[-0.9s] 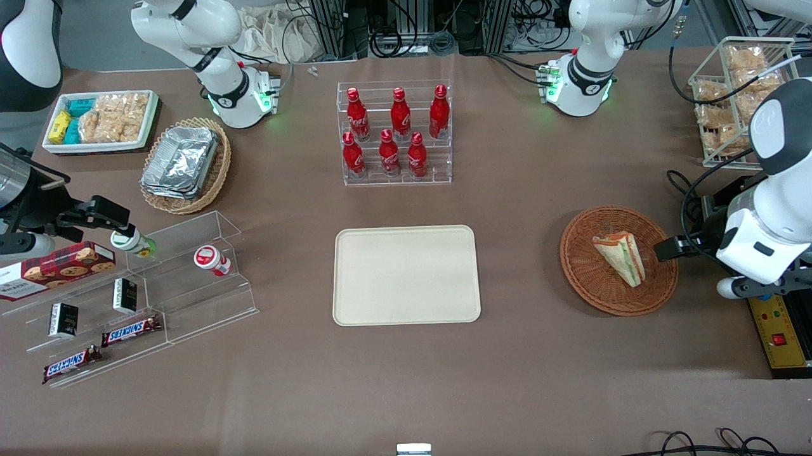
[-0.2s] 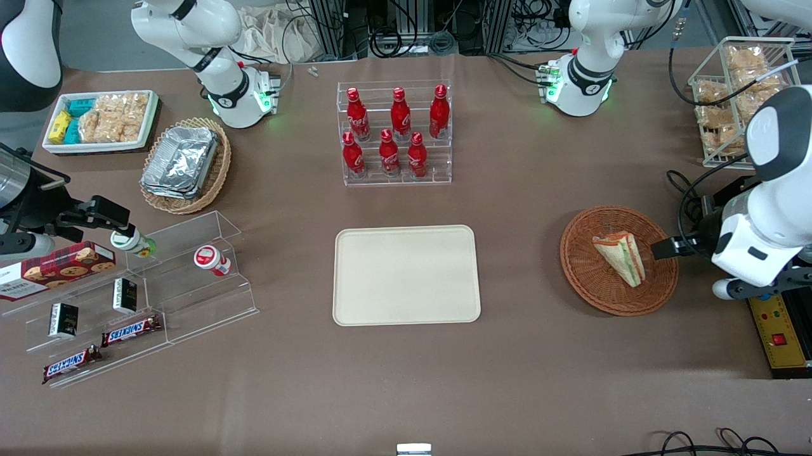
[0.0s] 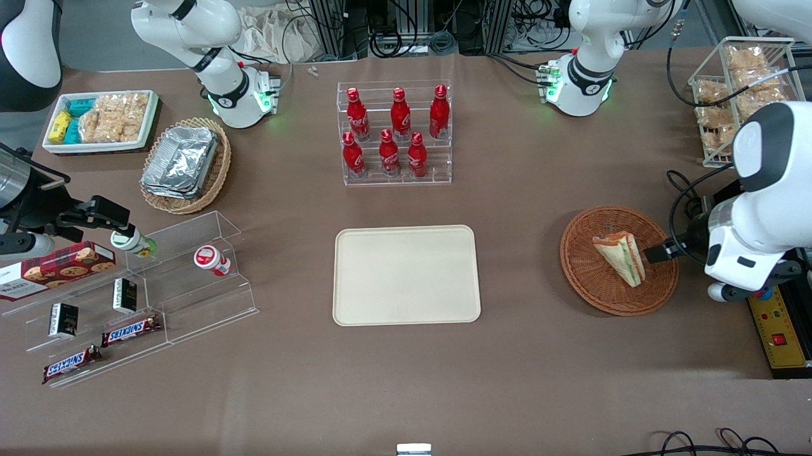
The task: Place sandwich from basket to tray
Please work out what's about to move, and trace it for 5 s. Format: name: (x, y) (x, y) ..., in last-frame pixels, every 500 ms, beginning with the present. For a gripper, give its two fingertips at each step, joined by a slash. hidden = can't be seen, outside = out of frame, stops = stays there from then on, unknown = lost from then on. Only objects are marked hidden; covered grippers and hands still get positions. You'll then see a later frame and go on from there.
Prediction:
gripper: (649, 256)/(690, 240) (617, 264)/(647, 240) (615, 257)/(641, 234) (611, 256)/(635, 234) (613, 257)/(629, 242) (623, 254)/(628, 250) (648, 247)/(653, 244) (576, 238)/(582, 236) (487, 253)/(493, 252) (455, 267)/(460, 267) (448, 276)/(462, 275)

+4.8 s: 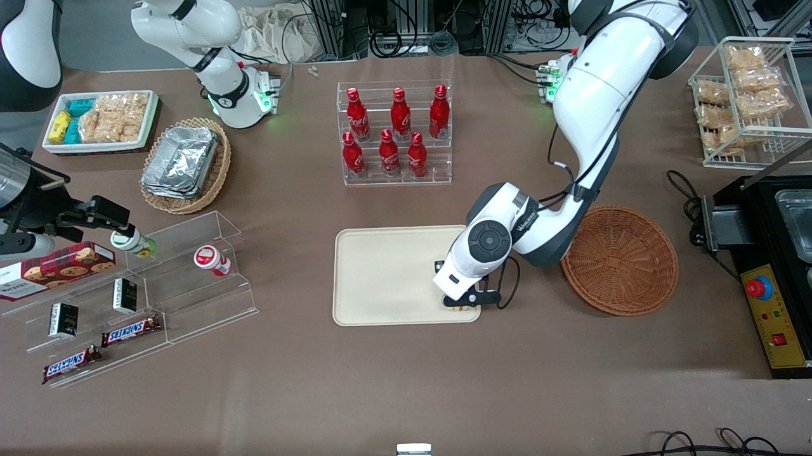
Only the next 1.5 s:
gripper: (454, 273)/(460, 272) (442, 284)/(471, 281) (503, 299)/(543, 288) (605, 274)/(646, 255)

